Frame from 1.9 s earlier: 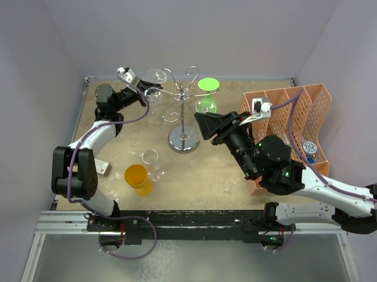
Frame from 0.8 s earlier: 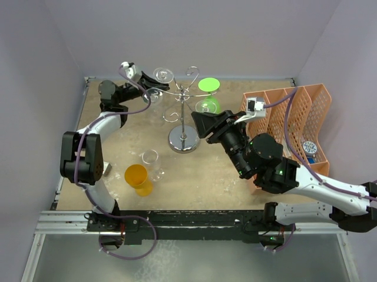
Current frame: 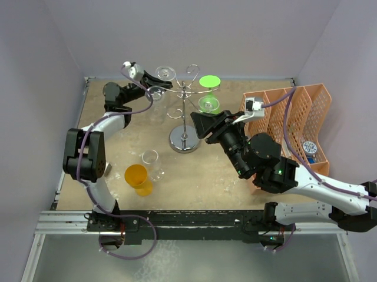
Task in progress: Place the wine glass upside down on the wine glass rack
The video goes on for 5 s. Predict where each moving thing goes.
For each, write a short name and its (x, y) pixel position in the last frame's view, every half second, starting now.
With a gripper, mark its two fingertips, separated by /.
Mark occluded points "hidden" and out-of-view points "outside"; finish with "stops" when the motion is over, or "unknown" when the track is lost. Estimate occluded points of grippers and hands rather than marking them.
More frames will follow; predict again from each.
robot's left gripper: (172, 84)/(172, 85) (174, 85)/(175, 86) (172, 79)/(173, 80) (168, 79)/(169, 80) (165, 81)/(166, 82) (163, 83)/(167, 87) (156, 83)/(164, 90) (155, 93)/(164, 102) (147, 90)/(156, 100) (128, 75)/(142, 83) (98, 87)/(113, 81)
robot's right gripper: (193, 112)/(202, 112) (193, 112)/(202, 112) (193, 112)/(203, 112) (193, 112)/(203, 112) (192, 112)/(202, 112) (189, 113)/(199, 113) (187, 114)/(197, 114) (190, 114)/(200, 113) (194, 113)/(203, 112) (198, 118)/(206, 117) (180, 141)/(190, 136)

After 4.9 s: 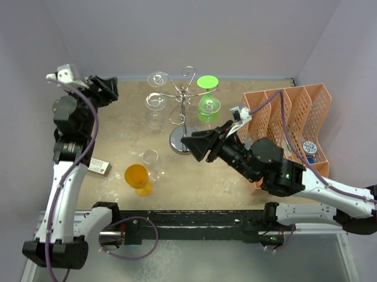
orange wine glass: (139, 180) (139, 180) (139, 180) (139, 178) (127, 158) (105, 116) (114, 83) (123, 85) (132, 89) (138, 94) (140, 96)
robot's left gripper: (99, 82)/(115, 78) (110, 138)/(120, 132) (121, 170)/(131, 166) (128, 176)/(131, 175) (114, 159)/(115, 159) (92, 123)/(93, 122) (97, 91)/(98, 91) (114, 91)/(115, 92) (116, 92)/(116, 93) (120, 95)/(120, 96) (121, 97)/(123, 99)
robot's right gripper: (182, 137)/(192, 133) (174, 152)/(183, 146) (189, 138)/(198, 135) (200, 126)/(208, 126) (206, 124)/(213, 124) (190, 126)/(197, 125) (154, 116)/(160, 114) (161, 93)/(165, 96) (157, 75)/(161, 80) (158, 71)/(160, 75) (156, 73)/(156, 73)

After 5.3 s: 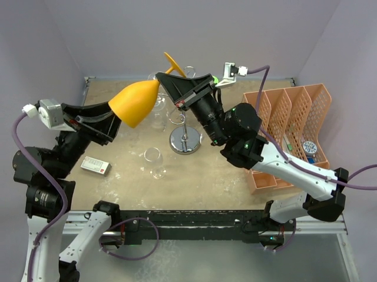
orange wine glass: (142, 95) (144, 96) (134, 106) (125, 110) (123, 109) (117, 112) (106, 111) (105, 101) (116, 86) (137, 67) (158, 60)
robot's left gripper: (115, 100)/(124, 106) (77, 96)/(88, 98) (101, 81)/(103, 80) (104, 88)/(106, 83) (107, 95)/(113, 88) (111, 99)/(114, 96) (105, 97)/(106, 97) (95, 85)/(96, 85) (120, 69)/(121, 68) (144, 49)/(145, 49) (162, 44)/(162, 43)
robot's right gripper: (159, 73)/(159, 73) (156, 75)/(157, 75) (141, 89)/(141, 88) (124, 103)/(125, 102) (121, 101)/(122, 100) (114, 109)/(114, 109) (108, 119)/(118, 105) (144, 113)/(157, 100) (180, 128)/(192, 122) (203, 126)/(212, 121) (200, 127)/(209, 123)

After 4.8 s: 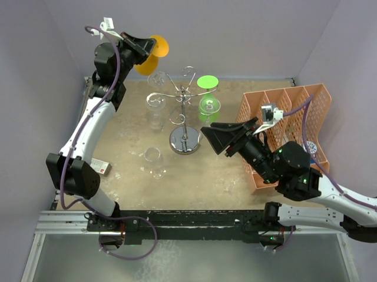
orange wine glass: (151, 56) (168, 67) (174, 72) (178, 77) (181, 80) (187, 80) (191, 77) (190, 77) (188, 76) (187, 72) (179, 76)
robot's left gripper: (154, 40)/(155, 40) (169, 50)/(169, 49) (173, 55)/(174, 54) (179, 59)/(179, 58) (183, 63)/(183, 63) (189, 64)/(190, 64) (193, 59)/(193, 58) (190, 59)/(190, 59) (190, 59)/(190, 58) (189, 55)/(190, 55) (183, 57)/(183, 57)

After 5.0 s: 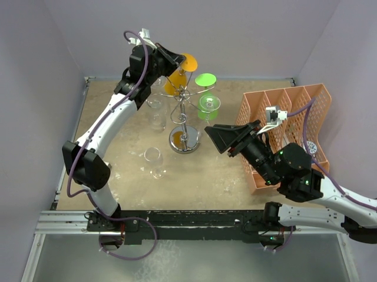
orange wine glass: (179, 76) (176, 81) (178, 83) (189, 82) (188, 83) stops
clear champagne flute: (154, 162) (154, 162) (154, 162) (154, 162) (154, 162) (154, 162) (154, 162) (154, 162) (154, 162) (158, 160) (162, 158)
robot's left gripper: (183, 57)/(183, 57) (180, 63)/(181, 62) (175, 63)/(179, 60) (167, 59)/(173, 54) (135, 68)/(147, 62) (120, 126)/(141, 120) (140, 135)/(151, 132) (140, 145)/(149, 143) (143, 153)/(149, 152) (145, 155)/(147, 155) (146, 156)/(147, 155)
robot's right gripper: (206, 126)/(214, 124) (206, 126)/(214, 124) (206, 126)/(214, 124) (205, 128)/(213, 125) (203, 128)/(210, 126) (199, 132)/(207, 130) (197, 135)/(206, 133) (196, 135)/(205, 134) (197, 135)/(206, 134) (197, 136)/(205, 134) (194, 141)/(202, 141)

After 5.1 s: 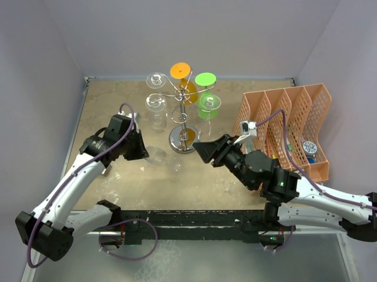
clear champagne flute: (163, 158) (169, 154) (172, 150) (173, 150) (174, 149) (183, 153) (194, 159) (210, 158) (217, 152) (210, 149) (198, 140)
robot's left gripper: (147, 156)/(148, 155) (156, 155)/(157, 155) (157, 151)/(158, 151) (158, 150)/(159, 150) (160, 151)/(160, 151) (157, 155)/(162, 155) (144, 151)/(152, 152) (149, 137)/(156, 139) (146, 133)/(152, 133) (139, 131)/(146, 131) (137, 132)/(144, 132)
robot's right gripper: (194, 143)/(202, 143) (189, 156)/(194, 159) (188, 150)/(190, 156) (183, 150)/(185, 156) (182, 148)/(183, 153) (183, 147)/(183, 148) (198, 155)/(198, 156) (215, 148)/(216, 148) (216, 143)/(217, 142) (205, 142)/(205, 142) (195, 134)/(195, 133)

